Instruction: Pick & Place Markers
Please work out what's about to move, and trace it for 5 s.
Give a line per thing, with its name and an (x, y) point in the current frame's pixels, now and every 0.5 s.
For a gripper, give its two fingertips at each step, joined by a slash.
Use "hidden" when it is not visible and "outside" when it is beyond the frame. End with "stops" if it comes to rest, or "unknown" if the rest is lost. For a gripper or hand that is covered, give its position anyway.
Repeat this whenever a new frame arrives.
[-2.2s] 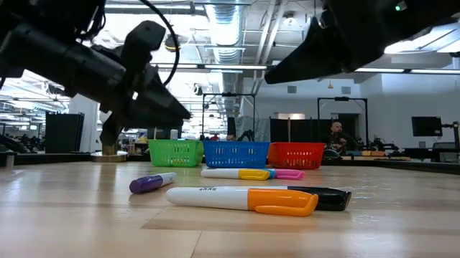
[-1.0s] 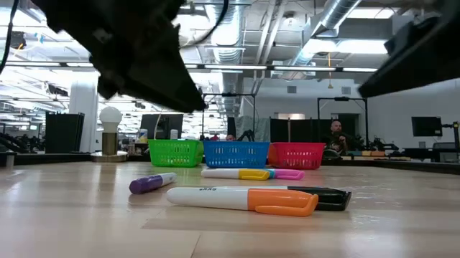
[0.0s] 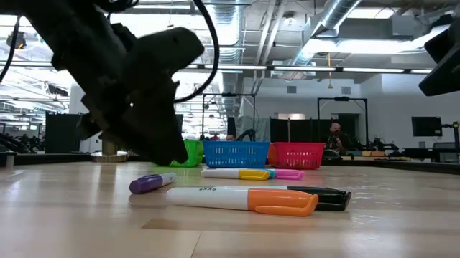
purple-capped marker: (153, 183) (139, 180) (131, 179) (147, 151) (175, 109) (178, 115) (176, 127) hidden hidden hidden hidden
robot's left gripper: (171, 163)/(183, 159) (166, 187)/(178, 185) (152, 195)/(155, 195) (180, 143)/(182, 143) (198, 105)/(201, 105) (191, 118)/(193, 118) (190, 127)/(192, 127) (191, 106)/(199, 105) (172, 51)/(171, 34) (184, 75)/(178, 58) (189, 80)/(185, 68)
robot's right gripper: (458, 80)/(428, 89) (459, 81)/(428, 91) (459, 82)/(429, 92) (382, 82)/(371, 86) (305, 110)/(306, 106) (283, 123)/(285, 117) (284, 134)/(286, 128) (288, 133)/(290, 127) (296, 119)/(293, 117) (287, 143)/(286, 140) (285, 190)/(286, 184)

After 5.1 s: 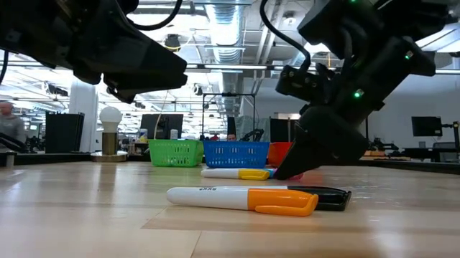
pink-capped marker: (274, 174) (274, 174) (276, 142) (264, 78) (253, 26) (252, 19) (250, 14) stops
robot's left gripper: (189, 80)/(185, 68) (189, 80)/(185, 69) (190, 82)/(187, 69) (206, 53)/(206, 34) (212, 26)/(212, 4) (216, 18)/outside (219, 25)/(219, 2) (232, 50)/(233, 33) (251, 31)/(251, 13) (252, 21)/(251, 2) (250, 19)/(252, 2)
robot's right gripper: (283, 191)/(284, 185) (286, 186)/(286, 184) (283, 148)/(284, 147) (266, 42)/(266, 44) (261, 26)/(261, 29) (260, 22)/(261, 26) (258, 14)/(259, 18) stops

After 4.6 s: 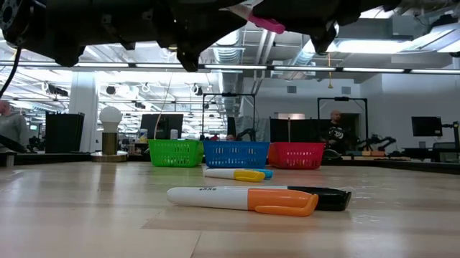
pink-capped marker: (248, 14) (247, 16) (247, 17) (247, 17) (247, 20) (244, 9) (219, 34) (180, 88) (141, 142) (125, 163) (125, 163)
robot's left gripper: (252, 14)/outside (251, 17)/(252, 3) (251, 14)/(251, 6) (251, 14)/(251, 7) (251, 16)/(251, 9) (251, 13)/(251, 7) (209, 17)/(212, 13) (199, 66)/(200, 66) (184, 108)/(185, 108) (142, 131)/(144, 130) (133, 147)/(135, 147)
robot's right gripper: (256, 16)/(256, 21) (256, 16)/(256, 21) (256, 16)/(256, 21) (256, 16)/(256, 21) (256, 11)/(256, 26) (264, 43)/(264, 59) (296, 121)/(293, 117) (297, 122)/(293, 117) (304, 127)/(299, 121) stops

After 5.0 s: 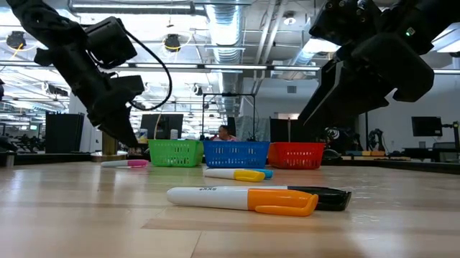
pink-capped marker: (125, 163) (130, 164) (134, 164) (134, 164) (134, 164) (132, 164) (128, 164) (125, 164) (123, 165) (129, 154) (144, 136)
robot's left gripper: (133, 147)/(135, 147) (120, 169)/(121, 171) (124, 156)/(125, 156) (128, 143)/(134, 141) (136, 149)/(143, 147) (128, 164)/(135, 162) (119, 171)/(127, 170) (113, 173)/(121, 172) (110, 175)/(118, 174) (105, 169)/(108, 168) (140, 137)/(144, 134)

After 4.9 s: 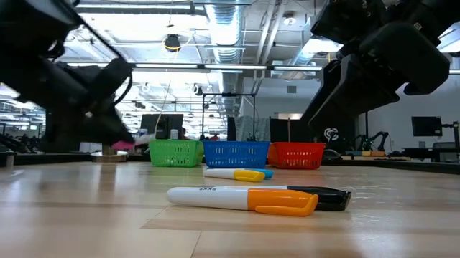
pink-capped marker: (134, 142) (184, 114) (188, 115) (188, 115) hidden hidden hidden hidden hidden hidden hidden
robot's left gripper: (129, 146)/(132, 143) (183, 117)/(186, 115) (185, 118)/(189, 115) (185, 118)/(188, 115) (183, 119)/(189, 115) (193, 104)/(197, 100) (176, 80)/(173, 69) (190, 81)/(183, 72) (202, 84)/(198, 76) stops
robot's right gripper: (312, 128)/(303, 123) (306, 124)/(299, 120) (308, 126)/(300, 122) (308, 126)/(300, 122) (308, 126)/(300, 122) (307, 125)/(301, 123) (293, 93)/(286, 104) (392, 73)/(337, 93) (364, 124)/(311, 133) (343, 178)/(295, 168) (330, 185)/(290, 175)

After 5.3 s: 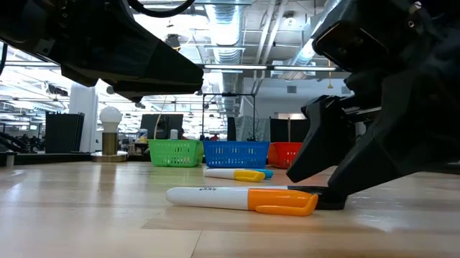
black-capped marker: (279, 196) (272, 193) (270, 193) (277, 149) (282, 105) (283, 98) (283, 97) (282, 98) (282, 98) (283, 94) (274, 62)
orange-capped marker: (243, 200) (238, 199) (222, 200) stops
robot's left gripper: (202, 84)/(198, 76) (202, 83)/(198, 76) (202, 83)/(198, 76) (202, 84)/(198, 76) (211, 85)/(209, 77) (238, 78)/(236, 68) (269, 103)/(269, 96) (277, 114)/(279, 109) (276, 114)/(276, 113) (278, 107)/(278, 105) (277, 89)/(278, 86)
robot's right gripper: (332, 187)/(292, 178) (325, 218)/(285, 201) (314, 218)/(295, 209) (305, 193)/(301, 191) (295, 114)/(292, 114) (297, 103)/(294, 104) (299, 102)/(295, 103) (302, 103)/(297, 104) (301, 103)/(296, 104) (318, 109)/(303, 111) (368, 177)/(336, 163)

